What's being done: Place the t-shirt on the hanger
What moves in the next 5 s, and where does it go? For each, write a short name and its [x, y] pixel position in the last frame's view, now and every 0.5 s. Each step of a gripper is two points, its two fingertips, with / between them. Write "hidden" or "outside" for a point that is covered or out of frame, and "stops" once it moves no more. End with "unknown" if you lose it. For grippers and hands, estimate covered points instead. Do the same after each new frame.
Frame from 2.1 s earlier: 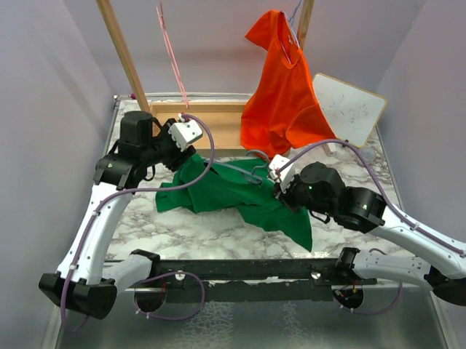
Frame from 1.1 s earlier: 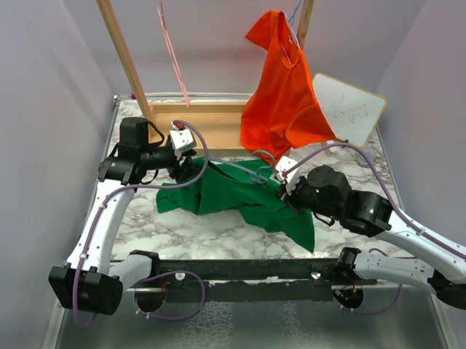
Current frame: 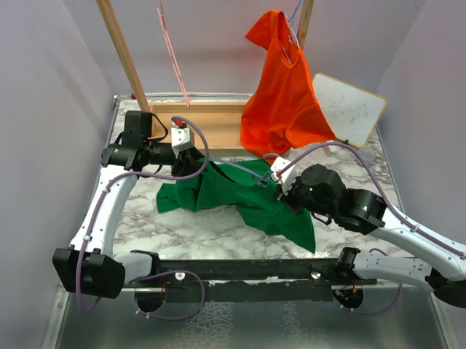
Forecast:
green t-shirt: [237, 196] [240, 200] [241, 200] [243, 200] [239, 195] [237, 188] [236, 181] [236, 180] [236, 183] [234, 184] [233, 187]
blue-grey hanger: [251, 177] [252, 181] [254, 181] [256, 180] [252, 168] [249, 157] [246, 147] [246, 147] [248, 150] [243, 151] [234, 157]
robot's left gripper: [209, 160]/[210, 168] [212, 170]/[212, 178] [216, 177]/[215, 184] [218, 173]/[218, 176] [212, 156]/[212, 159] [200, 141]/[201, 144] [198, 136]/[199, 139] [200, 137]/[200, 140] [200, 140]/[200, 144] [204, 136]/[206, 146] [223, 143]/[224, 159]
robot's right gripper: [274, 196]/[275, 195] [273, 195]/[273, 194] [273, 196]/[273, 195] [274, 195]/[276, 193] [277, 198]/[282, 193] [276, 200]/[283, 193] [278, 171]/[295, 158] [272, 175]/[291, 161] [272, 174]/[274, 172] [270, 173]/[271, 171] [254, 177]/[255, 175]

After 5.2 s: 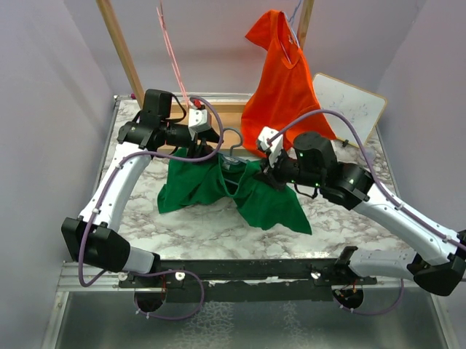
green t-shirt: [233, 188] [234, 188] [237, 188] [241, 175] [251, 139] [258, 106] [244, 100] [235, 89] [237, 86] [232, 87] [232, 86]
blue-grey hanger: [231, 159] [240, 157] [248, 156] [257, 141] [275, 98] [286, 59] [260, 47] [241, 26] [249, 18] [243, 16] [242, 15]
robot's left gripper: [225, 142]/[225, 158] [219, 126]/[224, 150] [204, 120]/[213, 148] [200, 119]/[209, 146] [190, 113]/[204, 138] [188, 109]/[202, 134] [189, 117]/[203, 140] [190, 119]/[204, 142] [190, 122]/[204, 145] [190, 125]/[204, 148] [191, 129]/[205, 151]
robot's right gripper: [253, 176]/[254, 174] [266, 178]/[268, 176] [268, 179]/[270, 177] [276, 175]/[278, 173] [293, 141]/[296, 139] [303, 94]/[305, 93] [278, 79]/[281, 78] [258, 57]/[260, 56] [262, 50]/[264, 49] [255, 44]/[257, 43] [252, 48]/[258, 46]

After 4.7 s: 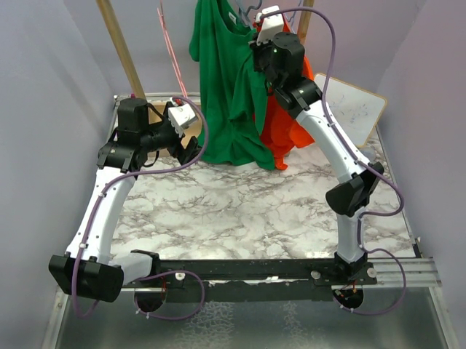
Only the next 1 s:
green t-shirt: [230, 87] [241, 90] [249, 94]
blue-grey hanger: [241, 15] [248, 23] [254, 30]
robot's left gripper: [191, 126]/[205, 149] [191, 131]/[205, 153] [189, 138]/[205, 157]
robot's right gripper: [254, 46]/[256, 45] [245, 59]/[275, 51] [276, 95]/[307, 84]

